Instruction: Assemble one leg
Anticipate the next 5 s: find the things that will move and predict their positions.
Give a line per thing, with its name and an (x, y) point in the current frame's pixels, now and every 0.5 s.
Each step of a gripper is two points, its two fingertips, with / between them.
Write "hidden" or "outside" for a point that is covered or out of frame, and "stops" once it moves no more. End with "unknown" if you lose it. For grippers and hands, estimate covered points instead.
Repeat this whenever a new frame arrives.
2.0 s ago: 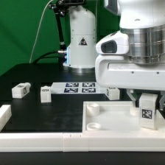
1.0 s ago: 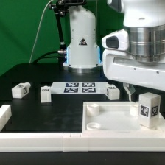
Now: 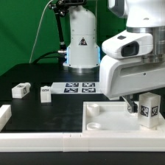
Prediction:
gripper: (136, 110)/outside (138, 112)/(158, 104) (142, 110)/(153, 106) (142, 110)/(156, 108) (142, 109)/(156, 110) (145, 108)/(156, 112) (142, 107)/(161, 114) (135, 107)/outside (136, 110)/outside (134, 114)/(158, 108) (140, 113)/(152, 110)

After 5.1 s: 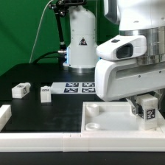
gripper: (140, 113)/(152, 110) (141, 112)/(155, 111) (142, 111)/(156, 113) (146, 110)/(156, 114) (145, 109)/(159, 116) (140, 109)/outside (137, 111)/outside (135, 114)/outside (143, 113)/(157, 111) (142, 112)/(157, 113) (145, 111)/(155, 114)

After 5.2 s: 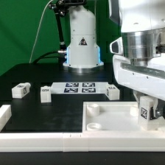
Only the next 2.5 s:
white table leg with markers: (149, 113) (149, 113) (149, 113) (149, 113) (147, 113) (145, 113)
white square tabletop: (124, 118) (124, 118) (124, 118) (124, 118) (122, 117) (120, 117)
gripper: (146, 110)/(155, 114) (141, 109)/(161, 116) (139, 109)/outside (136, 113)/outside (140, 113)/(160, 112) (141, 113)/(156, 114)

